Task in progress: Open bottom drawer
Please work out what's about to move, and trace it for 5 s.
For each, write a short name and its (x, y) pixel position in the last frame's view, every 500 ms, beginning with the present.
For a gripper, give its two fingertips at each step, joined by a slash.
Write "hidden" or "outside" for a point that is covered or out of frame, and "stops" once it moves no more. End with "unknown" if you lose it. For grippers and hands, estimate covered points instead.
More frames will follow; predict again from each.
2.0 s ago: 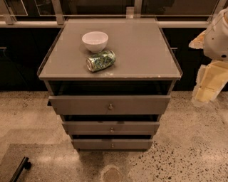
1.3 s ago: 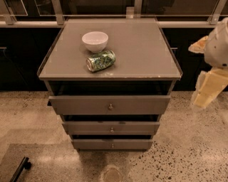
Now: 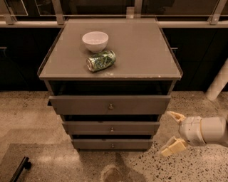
robot gripper with yellow fingers: (167, 112)/(160, 155) (168, 119)/(157, 160) (162, 126)/(151, 162) (154, 133)/(145, 166) (149, 140)/(142, 163) (145, 145)/(142, 156) (143, 149)/(142, 151) (142, 147)/(141, 149) (140, 146)/(139, 148) (138, 146)/(138, 148) (137, 146)/(136, 148)

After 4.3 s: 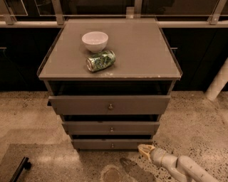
robot gripper with yellow fingers: (139, 146)/(138, 148) (138, 146)/(137, 148) (136, 146)/(135, 148) (135, 146)/(134, 147) (133, 144)/(132, 146) (132, 142)/(131, 143) (132, 138)/(131, 140) (132, 135)/(130, 136) (131, 133)/(129, 134) (130, 133)/(129, 134) (128, 134)/(127, 135)

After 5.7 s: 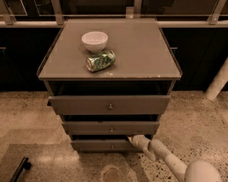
gray drawer with metal knob: (112, 135) (112, 135) (112, 138) (112, 142) (112, 145) (112, 149) (112, 150) (112, 151) (112, 152) (112, 154) (112, 156)
robot gripper with yellow fingers: (126, 134)/(125, 135) (126, 135)/(125, 136) (126, 137)/(125, 139) (126, 141)/(125, 143) (127, 146)/(127, 148) (129, 152)/(128, 153) (129, 153)/(129, 155) (129, 154)/(129, 155) (129, 156)/(128, 157) (129, 158)/(129, 159) (130, 159)/(130, 160)

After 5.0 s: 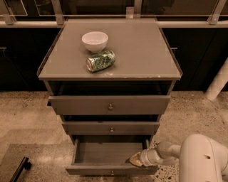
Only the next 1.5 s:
robot gripper with yellow fingers: (130, 159)/(130, 160) (130, 159)/(130, 161) (131, 159)/(131, 161) (137, 151)/(132, 170)

